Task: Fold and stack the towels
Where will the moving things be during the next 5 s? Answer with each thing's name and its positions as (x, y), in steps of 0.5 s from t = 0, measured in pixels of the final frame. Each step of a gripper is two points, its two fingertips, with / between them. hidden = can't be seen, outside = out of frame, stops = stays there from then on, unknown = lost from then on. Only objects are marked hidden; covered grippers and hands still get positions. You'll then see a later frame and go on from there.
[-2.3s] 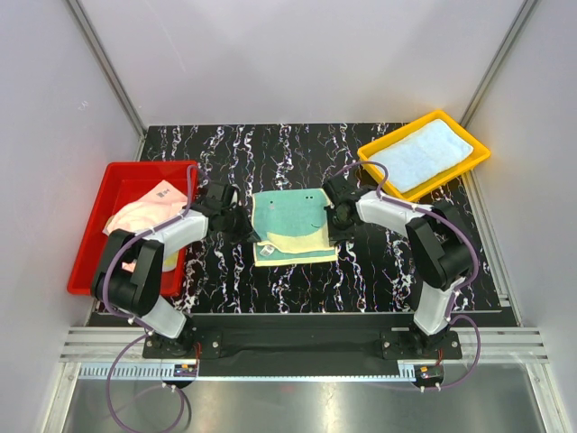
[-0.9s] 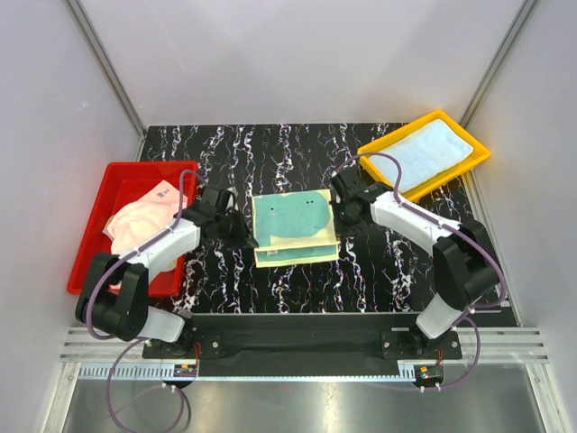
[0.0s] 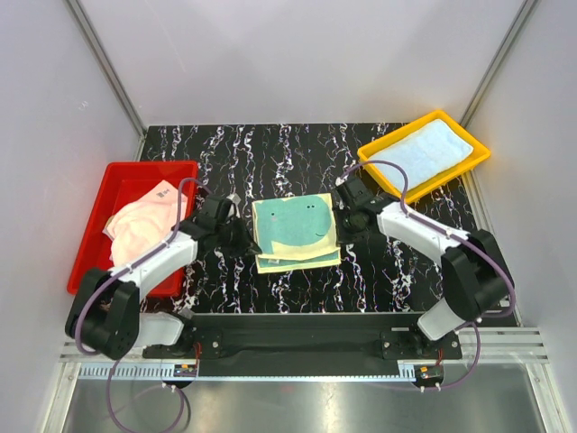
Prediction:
yellow and teal towel: (296, 233) (297, 238) (297, 240) (296, 245) (296, 249) (296, 251) (295, 248) (295, 244) (295, 244) (295, 244) (297, 240)
robot's left gripper: (261, 252)/(261, 252) (261, 269)/(261, 269) (261, 266)/(261, 266) (262, 283)/(262, 283) (264, 285)/(264, 285) (259, 248)/(269, 245) (251, 234)/(260, 230) (256, 207)/(266, 206) (253, 211)/(262, 211) (257, 210)/(262, 211) (260, 206)/(260, 206)
robot's right gripper: (338, 244)/(338, 244) (340, 260)/(340, 260) (340, 257)/(340, 257) (343, 266)/(343, 266) (343, 267)/(343, 267) (334, 245)/(341, 245) (322, 216)/(326, 216) (318, 212)/(329, 211) (321, 201)/(330, 197) (327, 211)/(333, 208) (333, 203)/(333, 203)

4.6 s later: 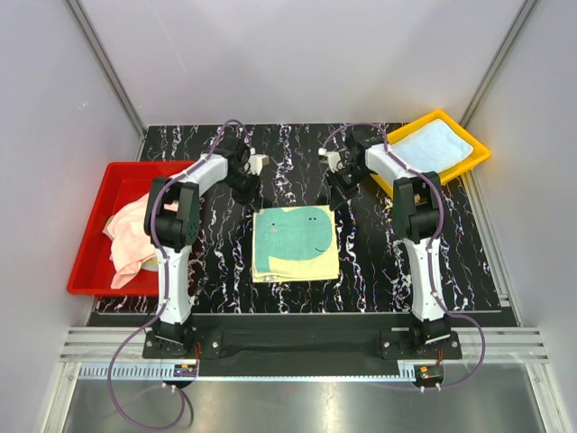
yellow and teal towel: (295, 244) (298, 238) (301, 232) (302, 241) (303, 247) (303, 249) stops
robot's left gripper: (259, 211)/(259, 211) (259, 203)/(259, 203) (259, 197)/(259, 197) (262, 224)/(262, 224) (267, 254)/(267, 254) (263, 265)/(270, 269) (272, 266)/(279, 267) (271, 268)/(281, 268) (258, 245)/(269, 242) (257, 245)/(268, 242) (275, 245)/(287, 244)
robot's right gripper: (331, 209)/(332, 208) (335, 197)/(335, 197) (341, 193)/(341, 193) (346, 217)/(346, 217) (346, 239)/(346, 239) (338, 254)/(343, 244) (323, 224)/(323, 224) (329, 242)/(329, 242) (329, 242)/(329, 242) (335, 251)/(338, 252) (335, 238)/(352, 241)

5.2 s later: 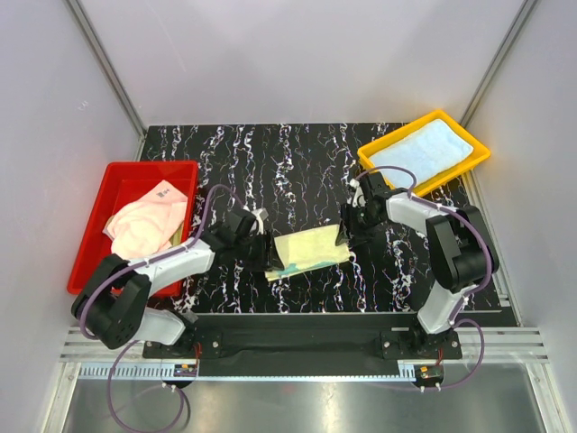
yellow and teal towel: (304, 253) (305, 253) (304, 254) (326, 225) (367, 190) (395, 164) (406, 155) (411, 154) stops
robot's left gripper: (273, 269)/(284, 267) (273, 275)/(284, 273) (265, 266)/(277, 264) (224, 198)/(241, 197) (214, 206)/(231, 205) (219, 210)/(236, 210) (225, 204)/(242, 204) (229, 207)/(246, 208) (233, 205)/(250, 205) (234, 207)/(251, 205) (218, 202)/(236, 197)
robot's right gripper: (336, 243)/(350, 245) (333, 246)/(342, 248) (336, 250)/(336, 250) (354, 209)/(354, 209) (395, 174)/(395, 174) (429, 142)/(429, 142) (433, 147)/(433, 147) (438, 139)/(442, 138) (421, 145)/(446, 144) (406, 157)/(407, 158) (395, 176)/(396, 177)

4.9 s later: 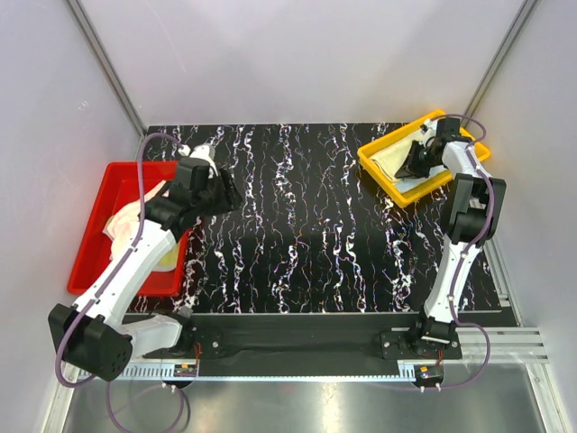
pink towel: (144, 228) (144, 228) (144, 227) (144, 221) (213, 185) (286, 198) (322, 260) stops
robot's left gripper: (223, 203)/(240, 199) (164, 203)/(180, 191) (137, 233)/(151, 222) (143, 210)/(143, 210) (197, 128)/(197, 128) (288, 244)/(290, 243) (281, 200)/(292, 198) (288, 212)/(298, 209) (300, 209)/(300, 209) (268, 185)/(270, 185) (246, 176)/(255, 174)
robot's right gripper: (396, 174)/(397, 175) (393, 176)/(396, 178) (387, 138)/(407, 148) (383, 140)/(402, 150) (373, 141)/(393, 151) (370, 157)/(389, 167) (343, 196)/(355, 199) (341, 191)/(351, 193) (338, 189)/(338, 189) (310, 147)/(310, 147) (296, 178)/(296, 178)

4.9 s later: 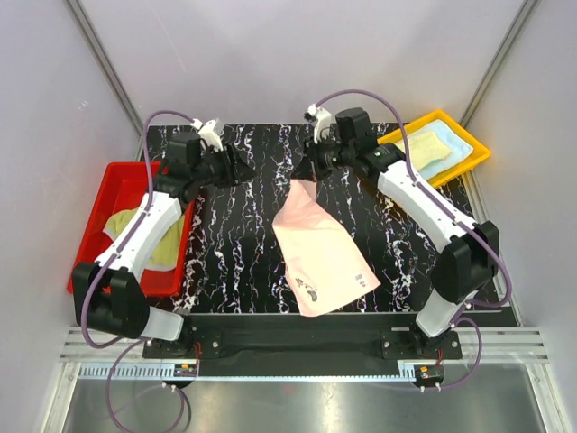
pink towel: (320, 255) (321, 257) (322, 259) (323, 260) (323, 260) (323, 257) (323, 250) (310, 179) (331, 199) (329, 220) (315, 238)
robot's left gripper: (246, 176)/(257, 174) (254, 190)/(263, 188) (297, 191)/(306, 191) (320, 199)/(332, 201) (325, 201)/(337, 206) (327, 199)/(336, 204) (325, 193)/(325, 193) (243, 97)/(243, 97) (263, 150)/(263, 150) (249, 149)/(249, 149) (235, 175)/(235, 175)
robot's right gripper: (293, 175)/(293, 175) (352, 242)/(352, 242) (357, 244)/(357, 244) (353, 245)/(353, 245) (351, 245)/(351, 245) (351, 245)/(351, 245) (353, 234)/(353, 234) (341, 124)/(341, 124) (365, 168)/(365, 168) (355, 167)/(355, 167) (360, 220)/(360, 220)

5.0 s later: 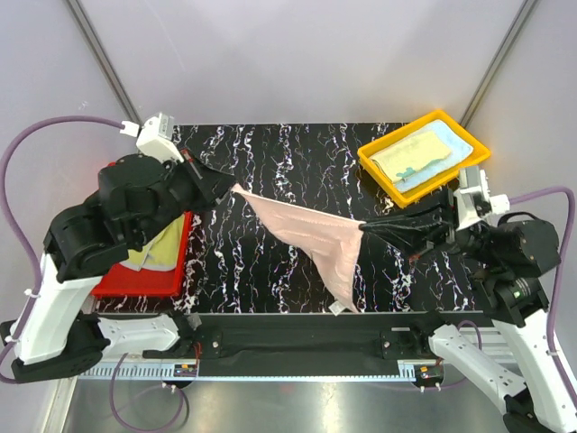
pink towel: (316, 240) (296, 218) (295, 187) (295, 180) (282, 188) (261, 239) (269, 213) (293, 173) (297, 167) (294, 171) (291, 176)
robot's left gripper: (235, 175)/(235, 175) (224, 129)/(224, 129) (240, 86)/(240, 86) (253, 113)/(253, 113) (235, 129)/(235, 129) (197, 158)/(197, 158) (230, 113)/(230, 113) (262, 90)/(262, 90) (255, 108)/(255, 108) (258, 158)/(258, 158) (250, 180)/(254, 178)
robot's right gripper: (360, 220)/(360, 220) (344, 146)/(344, 146) (330, 102)/(330, 102) (323, 124)/(323, 124) (314, 154)/(314, 154) (305, 227)/(305, 227) (316, 131)/(316, 131) (333, 113)/(333, 113) (326, 132)/(326, 132) (314, 178)/(314, 178) (315, 207)/(320, 202)

